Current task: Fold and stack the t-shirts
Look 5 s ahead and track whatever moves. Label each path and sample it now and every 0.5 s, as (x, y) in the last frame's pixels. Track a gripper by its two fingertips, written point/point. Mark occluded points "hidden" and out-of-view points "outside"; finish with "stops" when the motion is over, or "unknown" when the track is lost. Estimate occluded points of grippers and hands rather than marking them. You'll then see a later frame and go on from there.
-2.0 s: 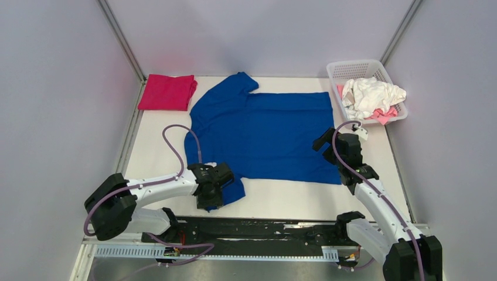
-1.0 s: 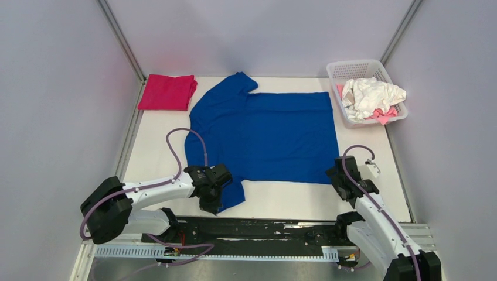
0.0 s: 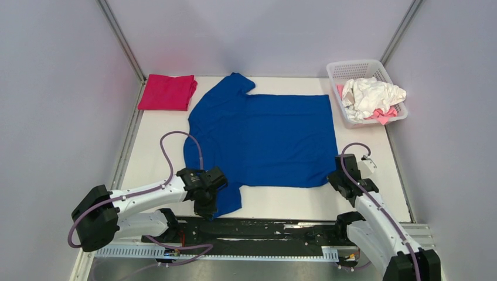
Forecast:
blue printed t-shirt: (256, 141) (256, 138) (259, 132) (258, 128) (257, 124) (257, 120) (257, 120) (255, 122) (253, 151) (254, 160) (256, 160)
robot's left gripper: (211, 217)/(211, 217) (224, 192)/(224, 192) (223, 146)/(223, 146) (217, 122)/(217, 122) (216, 111)/(216, 111) (208, 98)/(226, 100) (213, 118)/(230, 116) (212, 138)/(228, 131) (210, 170)/(229, 164) (206, 172)/(225, 166) (206, 151)/(225, 145)
robot's right gripper: (332, 178)/(332, 178) (331, 172)/(331, 172) (329, 159)/(329, 159) (334, 141)/(334, 141) (332, 133)/(333, 133) (327, 121)/(338, 131) (299, 125)/(318, 135) (296, 140)/(314, 150) (302, 161)/(320, 175) (308, 170)/(325, 185) (311, 165)/(329, 179)

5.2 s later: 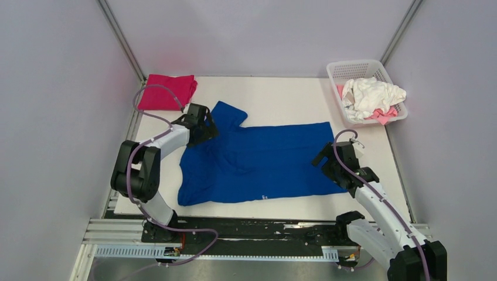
blue printed t-shirt: (256, 160) (256, 160) (256, 160) (256, 160) (256, 160) (256, 161) (256, 161) (257, 162) (259, 164) (261, 169) (261, 173)
robot's left gripper: (197, 143)/(215, 135) (206, 117)/(224, 110) (212, 99)/(229, 97) (216, 103)/(226, 103) (222, 104)/(222, 104) (223, 109)/(223, 109) (224, 111)/(224, 111) (224, 115)/(224, 115) (222, 124)/(222, 124) (205, 139)/(205, 139) (200, 159)/(200, 159)
robot's right gripper: (314, 161)/(332, 175) (315, 151)/(334, 165) (316, 146)/(335, 160) (316, 148)/(335, 161) (318, 141)/(336, 154) (319, 114)/(334, 122) (323, 122)/(332, 125) (325, 126)/(325, 126) (324, 127)/(324, 127) (329, 134)/(330, 134) (329, 138)/(330, 138)

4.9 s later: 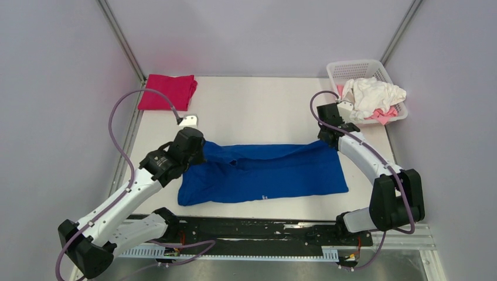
blue printed t-shirt: (261, 172) (261, 173) (261, 174) (261, 168) (261, 156) (260, 147) stops
robot's left gripper: (201, 152)/(201, 152) (201, 176)/(201, 176) (190, 188)/(213, 183) (211, 171)/(230, 162) (228, 124)/(241, 111) (264, 92)/(274, 82) (268, 93)/(278, 84) (242, 111)/(261, 105) (223, 192)/(241, 194) (234, 204)/(242, 205) (234, 205)/(234, 205)
robot's right gripper: (329, 137)/(330, 137) (331, 148)/(331, 148) (327, 148)/(347, 161) (298, 144)/(316, 154) (287, 153)/(304, 161) (249, 193)/(266, 188) (248, 188)/(266, 183) (263, 185)/(281, 183) (271, 201)/(283, 199) (277, 202)/(283, 201) (286, 204)/(286, 204)

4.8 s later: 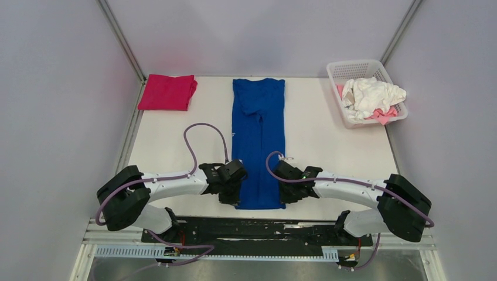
blue printed t-shirt: (259, 144) (260, 146) (260, 147) (260, 138) (260, 129) (259, 123) (259, 123) (259, 123) (259, 140) (257, 155) (257, 150)
robot's left gripper: (237, 204)/(237, 204) (232, 207)/(232, 207) (237, 194)/(237, 194) (240, 146)/(240, 146) (240, 127)/(240, 127) (227, 120)/(244, 114) (220, 153)/(238, 148) (229, 155)/(238, 152) (230, 175)/(230, 175) (231, 164)/(231, 164) (228, 134)/(228, 134)
robot's right gripper: (281, 202)/(283, 201) (286, 210)/(287, 210) (280, 199)/(280, 199) (283, 150)/(284, 150) (284, 127)/(284, 127) (278, 118)/(296, 124) (273, 154)/(290, 158) (278, 159)/(284, 161) (278, 184)/(278, 184) (279, 175)/(279, 175) (289, 143)/(289, 143)

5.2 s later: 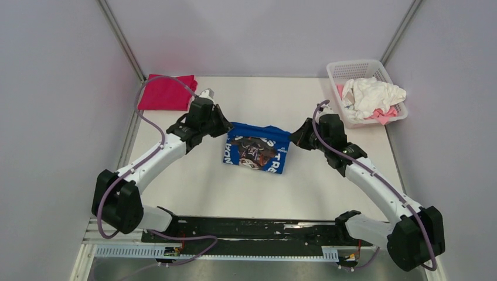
blue printed t-shirt: (257, 147) (257, 144) (256, 144) (256, 143) (256, 142) (255, 143) (256, 143) (256, 146) (256, 145) (256, 144) (242, 132)
robot's left gripper: (231, 126)/(231, 126) (235, 120)/(235, 120) (230, 119)/(246, 111) (243, 128)/(258, 121) (245, 121)/(259, 114) (235, 125)/(251, 119) (234, 156)/(250, 150) (224, 158)/(241, 152) (219, 146)/(238, 142) (230, 145)/(241, 144) (224, 125)/(224, 125)
robot's right gripper: (290, 136)/(291, 136) (289, 128)/(290, 128) (278, 117)/(295, 124) (267, 126)/(281, 132) (271, 120)/(285, 128) (270, 117)/(285, 125) (262, 148)/(276, 156) (270, 149)/(285, 156) (292, 147)/(310, 153) (300, 154)/(319, 160) (306, 154)/(326, 162)

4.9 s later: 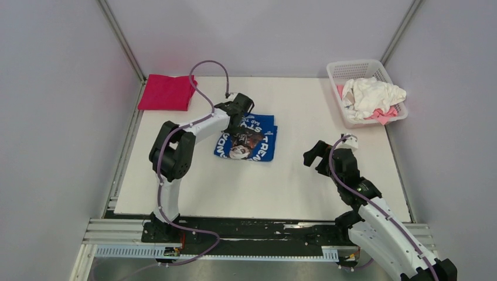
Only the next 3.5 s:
blue printed t-shirt: (247, 137) (207, 101) (179, 88) (173, 89) (167, 90) stops
robot's left gripper: (228, 130)/(228, 130) (188, 89)/(188, 89) (172, 67)/(172, 67) (168, 65)/(168, 65) (154, 77)/(154, 77) (137, 80)/(156, 82) (155, 83)/(176, 77) (195, 142)/(216, 139)
robot's right gripper: (305, 154)/(325, 162) (311, 153)/(331, 162) (311, 154)/(332, 163) (311, 155)/(332, 164) (309, 152)/(331, 161) (308, 149)/(329, 157) (314, 143)/(335, 153) (313, 151)/(334, 161)

